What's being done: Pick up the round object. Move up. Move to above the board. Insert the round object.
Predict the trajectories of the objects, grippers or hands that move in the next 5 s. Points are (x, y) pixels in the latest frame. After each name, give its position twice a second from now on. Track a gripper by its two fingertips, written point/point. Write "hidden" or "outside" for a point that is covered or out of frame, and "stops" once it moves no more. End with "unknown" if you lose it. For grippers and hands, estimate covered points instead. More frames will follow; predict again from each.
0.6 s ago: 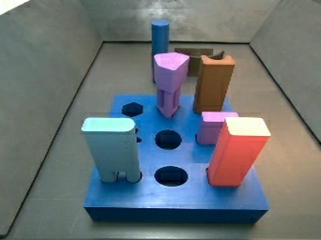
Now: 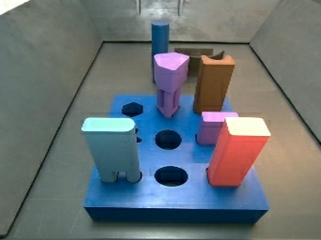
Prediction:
blue cylinder peg: (160, 53) (160, 53) (160, 52) (159, 52) (158, 51) (157, 50) (156, 50) (156, 49) (155, 48) stops
gripper: (178, 15)/(143, 14) (179, 34)/(144, 33) (178, 40)/(143, 38) (170, 38)/(154, 37) (170, 36)/(154, 35) (171, 41)/(155, 40) stops

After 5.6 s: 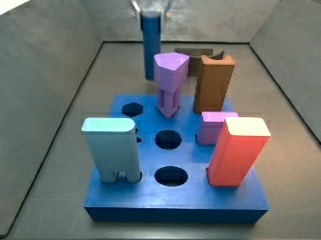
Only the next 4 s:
blue cylinder peg: (151, 46) (146, 23) (143, 10) (147, 1) (157, 6) (169, 36) (174, 75) (169, 96) (171, 96)
gripper: (161, 31)/(144, 30) outside outside outside outside outside (196, 55)/(163, 53) (186, 78)/(156, 76) (189, 78)/(159, 75)

